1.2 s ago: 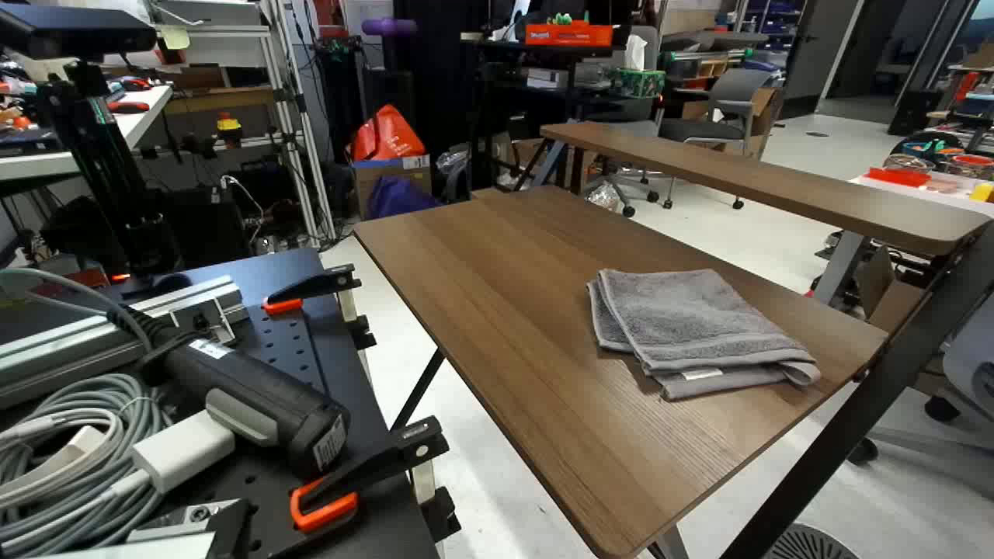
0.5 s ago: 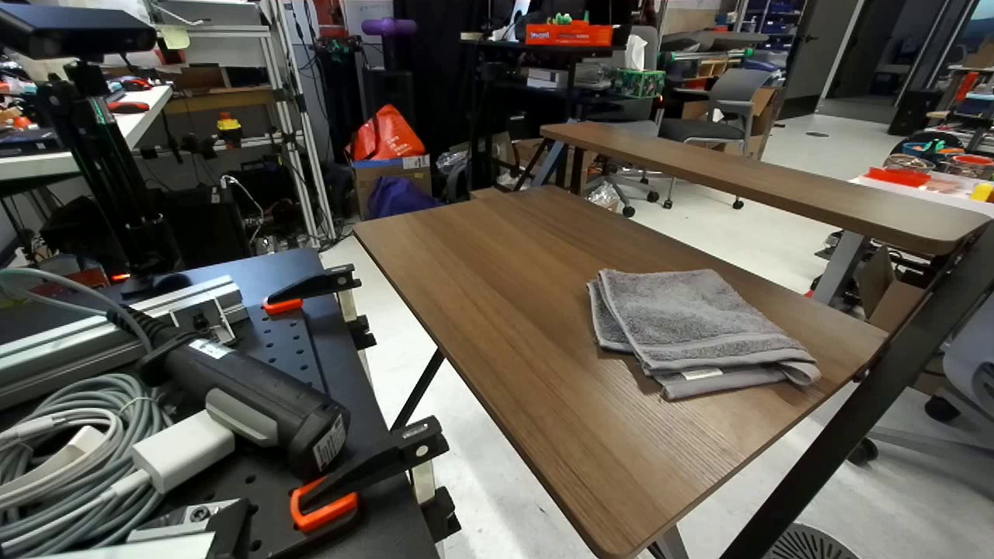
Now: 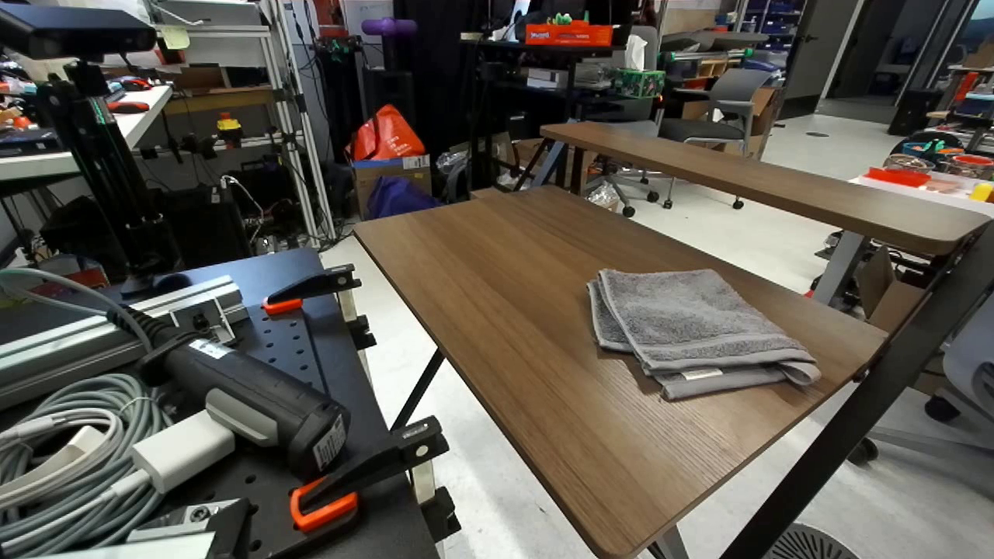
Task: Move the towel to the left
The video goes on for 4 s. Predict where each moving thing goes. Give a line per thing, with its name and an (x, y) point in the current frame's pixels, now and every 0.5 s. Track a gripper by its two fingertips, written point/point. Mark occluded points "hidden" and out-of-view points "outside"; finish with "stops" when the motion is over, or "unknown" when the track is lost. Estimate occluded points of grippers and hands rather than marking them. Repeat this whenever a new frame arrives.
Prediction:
folded gray towel: (697, 331) (697, 331) (697, 331) (697, 331) (697, 331) (697, 331) (659, 317) (588, 291) (517, 265)
black robot gripper: outside outside outside (594, 183)/(675, 210) (617, 233)/(690, 266) (641, 283)/(706, 322) (613, 294)/(672, 333) (540, 273)/(595, 305) (467, 251)/(518, 278)

